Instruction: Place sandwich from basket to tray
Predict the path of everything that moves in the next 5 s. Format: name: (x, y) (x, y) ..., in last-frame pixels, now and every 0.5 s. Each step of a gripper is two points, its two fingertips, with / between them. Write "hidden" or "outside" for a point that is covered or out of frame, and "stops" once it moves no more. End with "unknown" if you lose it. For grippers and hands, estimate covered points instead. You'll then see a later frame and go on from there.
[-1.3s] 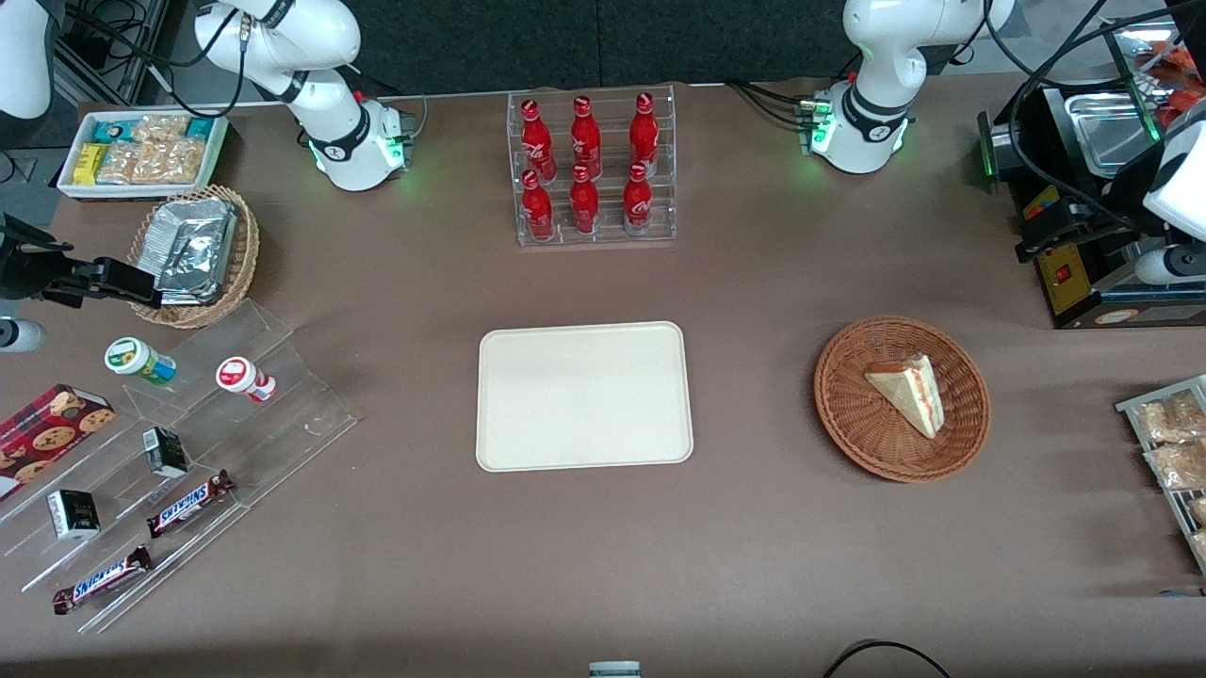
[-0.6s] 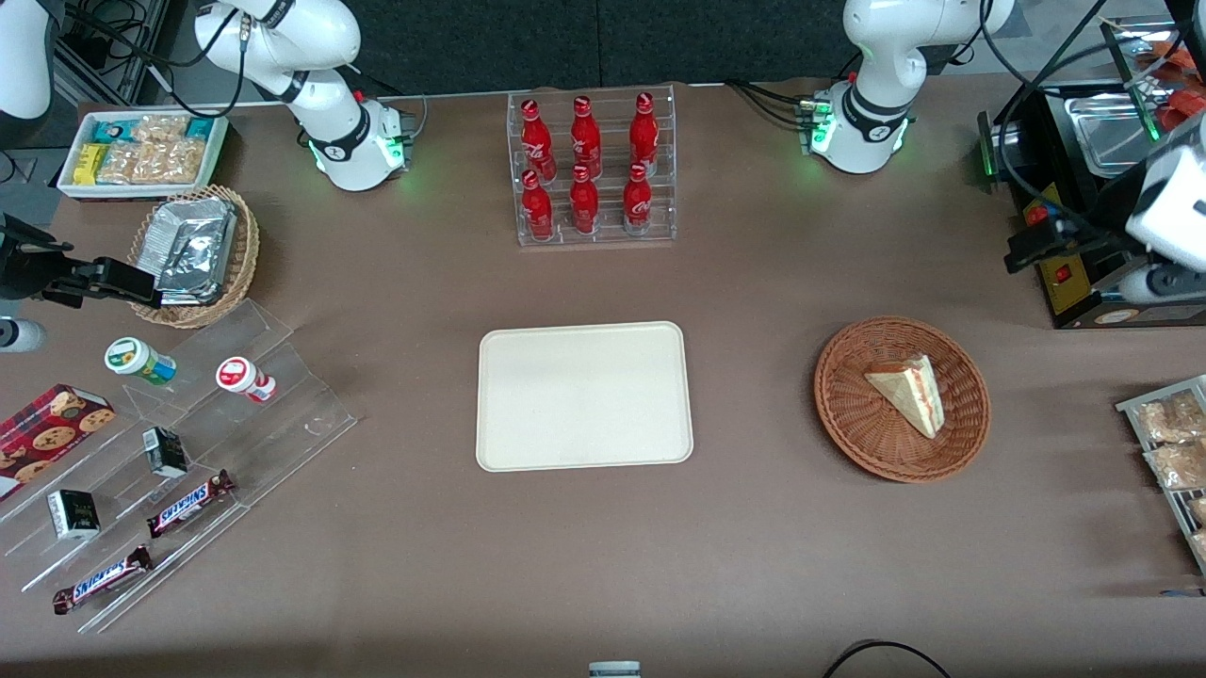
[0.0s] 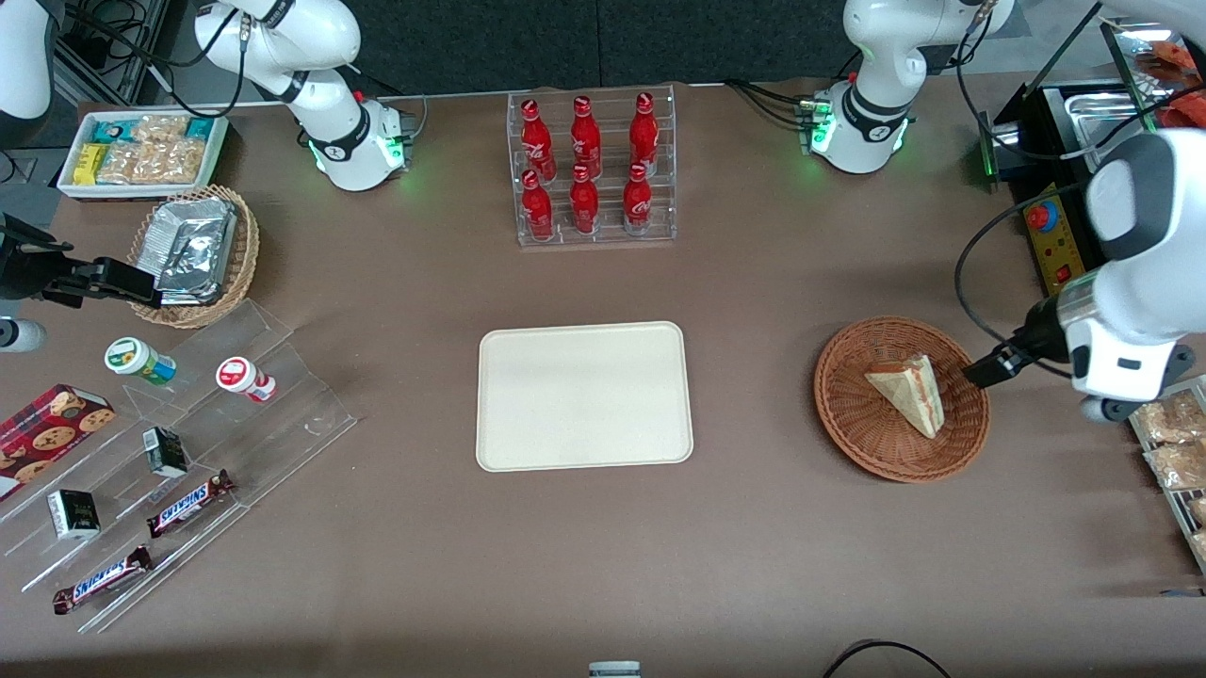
triangular sandwich: (910, 394) (910, 394) (910, 394) (910, 394) (910, 395) (910, 397) (911, 397) (905, 394) (852, 391) (758, 392) (663, 393)
gripper: (969, 374)/(1016, 338) (935, 386)/(969, 347) (928, 381)/(954, 343) (922, 383)/(947, 345) (908, 388)/(933, 351) (889, 390)/(915, 355) (898, 383)/(911, 367) (903, 379)/(909, 372) (854, 354)/(863, 347) (732, 332)/(743, 328) (648, 354)/(656, 352)

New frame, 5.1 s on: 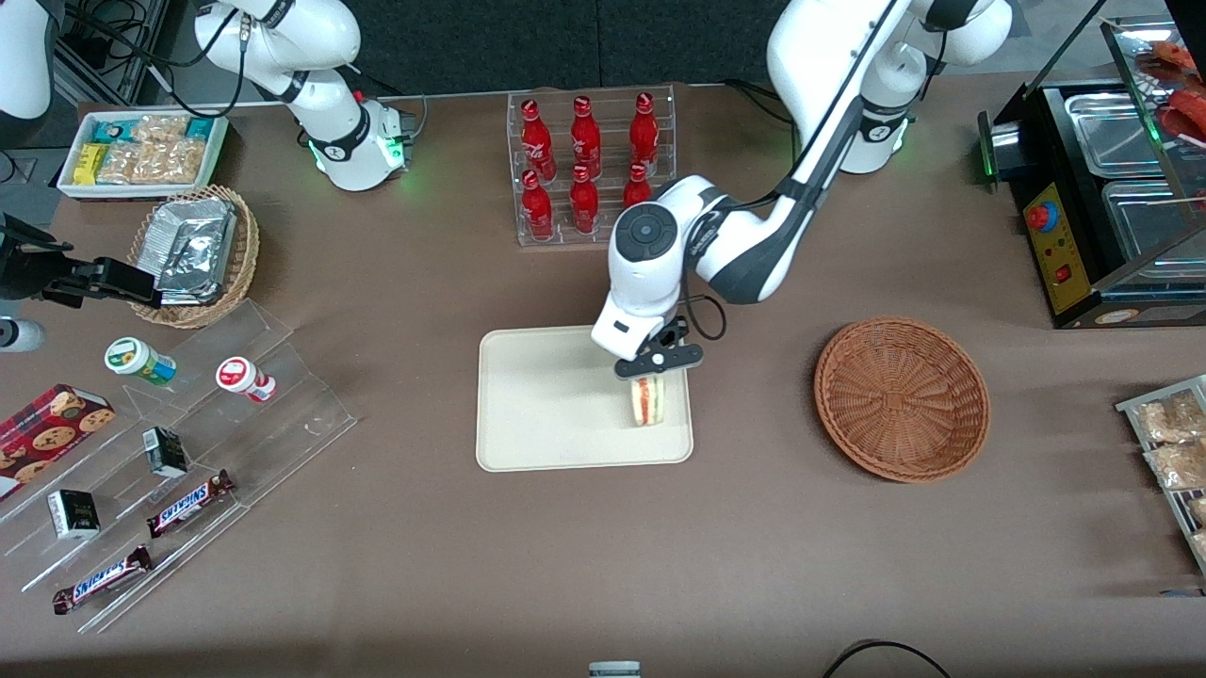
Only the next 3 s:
triangular sandwich: (646, 394) (628, 395) (618, 393) stops
gripper: (641, 357)/(650, 355) (617, 362)/(625, 361) (608, 364)/(628, 360) (603, 370)/(654, 358) (682, 362)/(740, 336) (831, 337)/(896, 304) (963, 280)/(1037, 260)

